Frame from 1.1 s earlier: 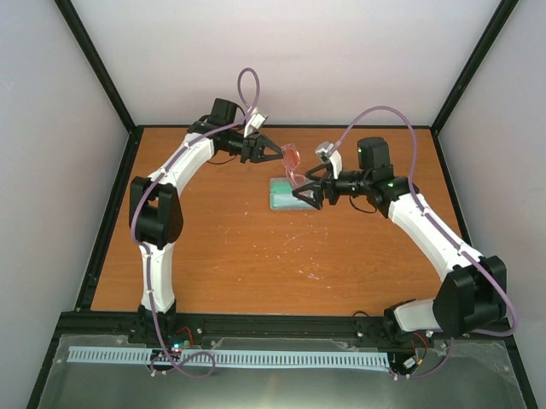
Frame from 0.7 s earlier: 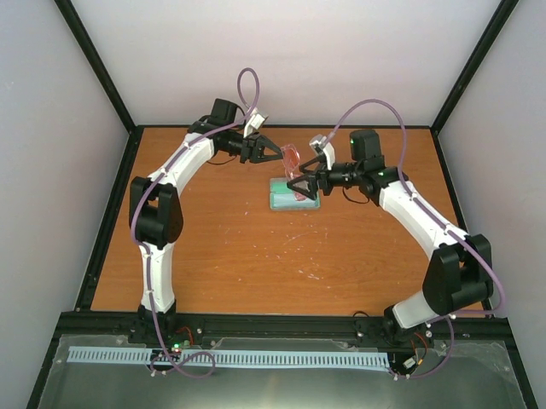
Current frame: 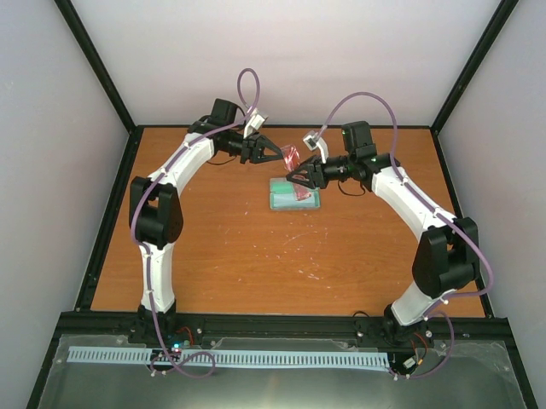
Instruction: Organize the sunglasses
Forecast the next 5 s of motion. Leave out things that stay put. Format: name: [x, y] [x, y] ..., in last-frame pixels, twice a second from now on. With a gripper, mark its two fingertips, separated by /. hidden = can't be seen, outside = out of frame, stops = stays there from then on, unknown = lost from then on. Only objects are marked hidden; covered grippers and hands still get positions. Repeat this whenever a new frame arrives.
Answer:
pink sunglasses: [296, 172] [296, 173] [299, 172] [307, 170] [325, 173] [338, 176] [335, 182] [321, 190] [309, 188] [305, 190] [304, 192]
robot's left gripper: [285, 156]/[284, 157] [286, 156]/[284, 159] [288, 153]/[283, 163] [263, 144]/[265, 149] [272, 169]/[273, 171] [274, 185]/[275, 186] [278, 198]/[279, 199] [285, 202]/[286, 203] [275, 195]/[277, 196] [275, 186]/[277, 188] [275, 186]/[277, 188]
robot's right gripper: [288, 178]/[291, 173] [288, 178]/[290, 175] [288, 176]/[290, 174] [300, 173]/[303, 173] [320, 174]/[324, 176] [332, 173]/[336, 176] [330, 179]/[335, 182] [314, 189]/[318, 192] [301, 191]/[305, 191] [297, 193]/[301, 194] [294, 195]/[300, 196]

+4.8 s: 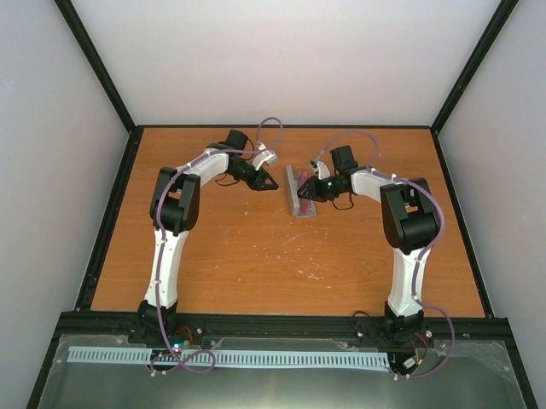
robot's left gripper: [275, 186]/[277, 188] [275, 186]/[277, 188] [275, 186]/[277, 188] [275, 186]/[277, 188] [275, 186]/[276, 187] [284, 186]/[285, 188] [287, 187]/[288, 188] [289, 187]/[290, 188] [295, 192]/[296, 193] [285, 170]/[293, 179] [199, 152]/[222, 162]
robot's right gripper: [296, 195]/[301, 196] [294, 197]/[301, 199] [297, 197]/[307, 198] [306, 186]/[311, 186] [317, 196]/[318, 196] [310, 197]/[311, 197] [308, 198]/[308, 198] [306, 200]/[307, 200] [303, 203]/[304, 203] [319, 196]/[326, 198] [344, 175]/[372, 181]

